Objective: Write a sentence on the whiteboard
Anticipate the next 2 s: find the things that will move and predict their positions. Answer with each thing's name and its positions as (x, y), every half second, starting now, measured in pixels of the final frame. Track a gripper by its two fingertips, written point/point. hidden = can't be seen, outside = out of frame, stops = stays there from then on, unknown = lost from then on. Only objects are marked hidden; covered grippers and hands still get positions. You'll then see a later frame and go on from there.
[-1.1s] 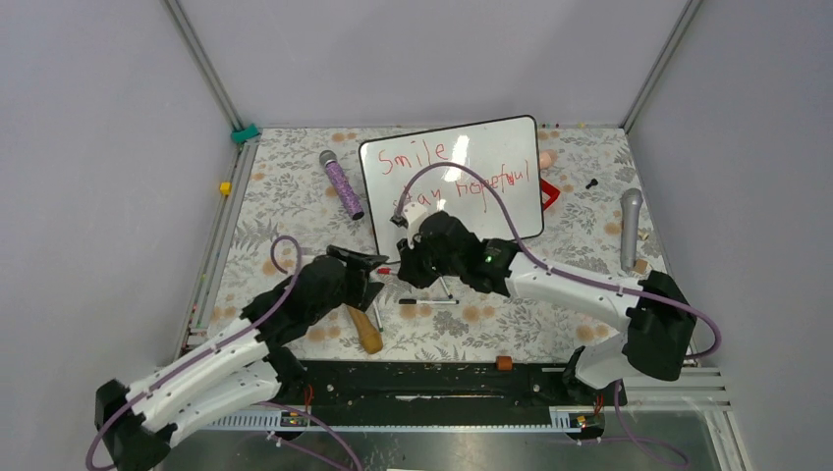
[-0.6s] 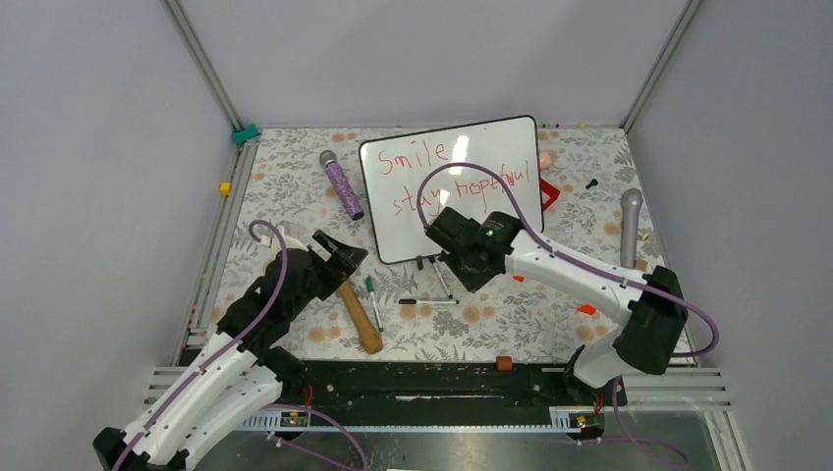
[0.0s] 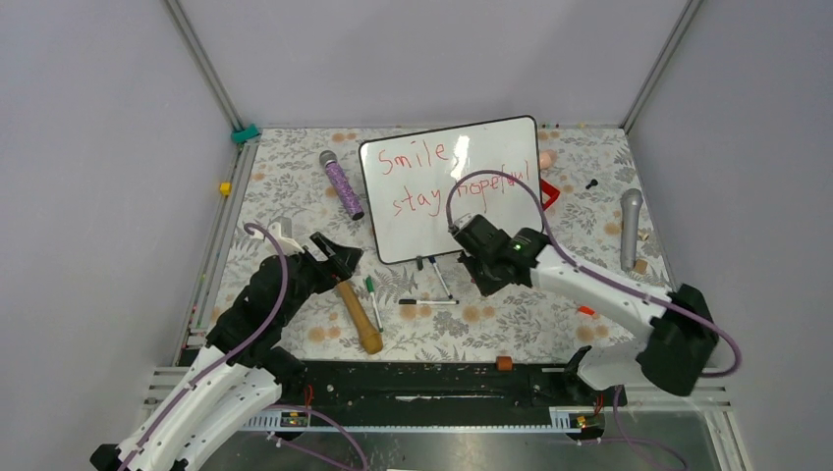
red-capped marker: hidden (475, 294) (486, 290) stops
robot's left gripper: (335, 262)/(360, 250) (327, 259)/(356, 247) (310, 236)/(349, 237) (278, 249)/(316, 245) (278, 225)/(315, 219)
robot's right gripper: (484, 287)/(487, 285) (464, 283)/(495, 272) (509, 246)/(544, 243) (544, 250)/(577, 251) (552, 224)/(589, 231)

